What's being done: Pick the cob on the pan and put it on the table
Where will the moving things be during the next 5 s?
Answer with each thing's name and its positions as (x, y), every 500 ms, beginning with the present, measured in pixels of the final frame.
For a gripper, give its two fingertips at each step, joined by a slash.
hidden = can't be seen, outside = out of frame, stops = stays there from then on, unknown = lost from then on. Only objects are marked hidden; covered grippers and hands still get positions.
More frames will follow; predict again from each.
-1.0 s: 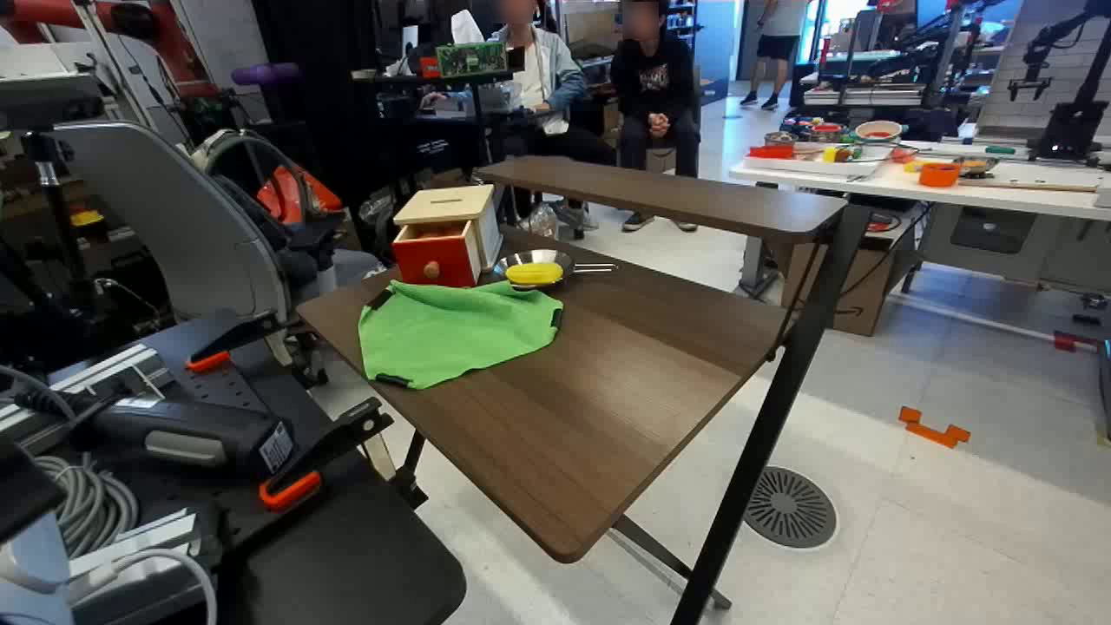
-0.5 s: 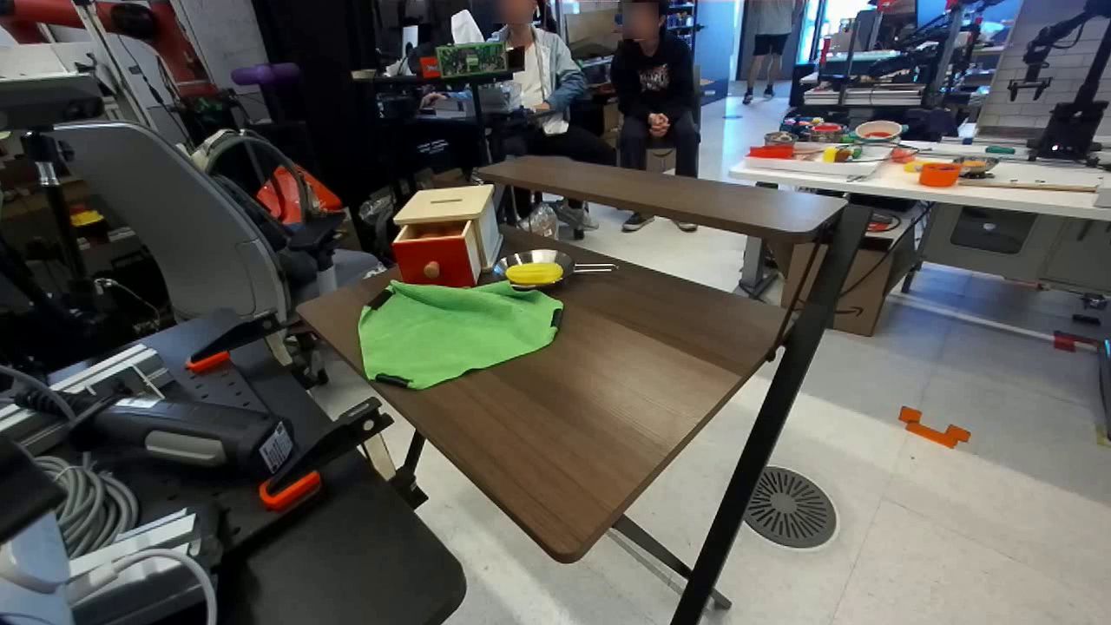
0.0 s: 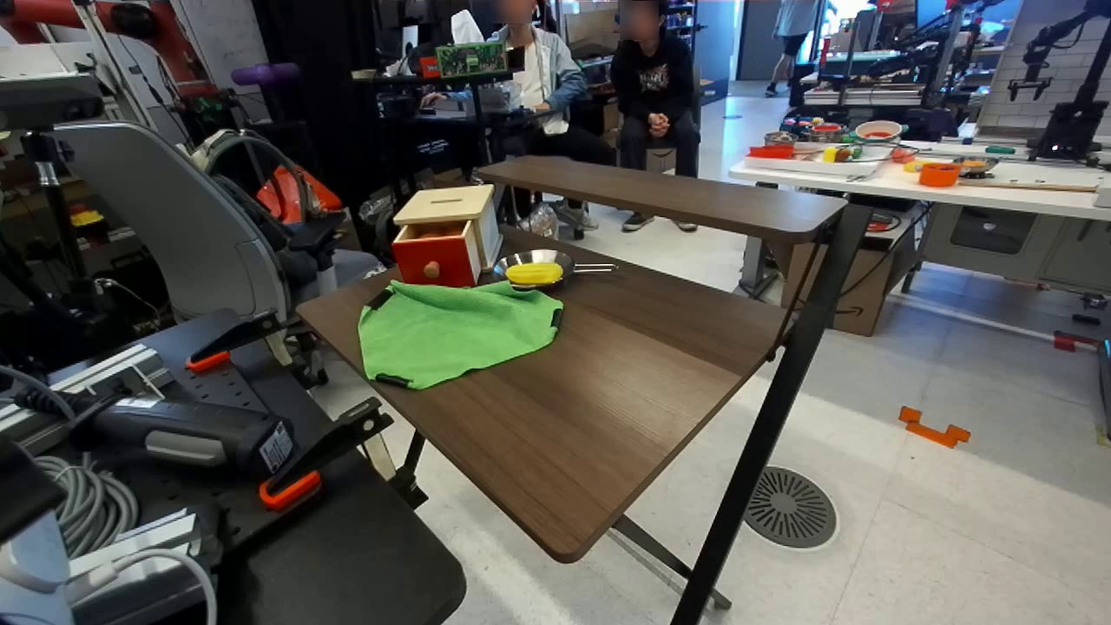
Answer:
gripper: outside outside outside outside (359, 129)/(366, 120) (459, 213)/(471, 193) (497, 253)/(508, 227) (500, 269)/(510, 242) (520, 276)/(529, 250) (531, 279)/(536, 263) (535, 279)/(537, 272)

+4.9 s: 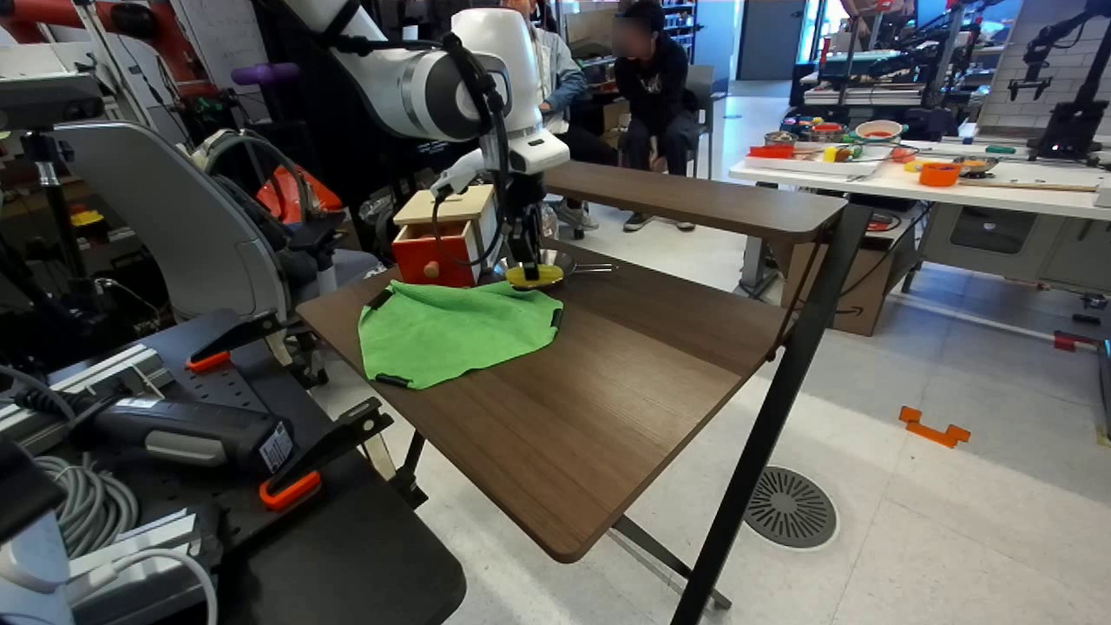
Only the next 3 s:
yellow corn cob: (535, 273) (539, 271) (562, 254) (590, 307) (593, 335) (589, 354) (586, 372)
gripper: (533, 279)/(536, 271) (539, 277)/(541, 271) (560, 253)/(562, 246) (592, 311)/(595, 302) (585, 370)/(589, 360) (584, 385)/(595, 356) (575, 300)/(583, 265)

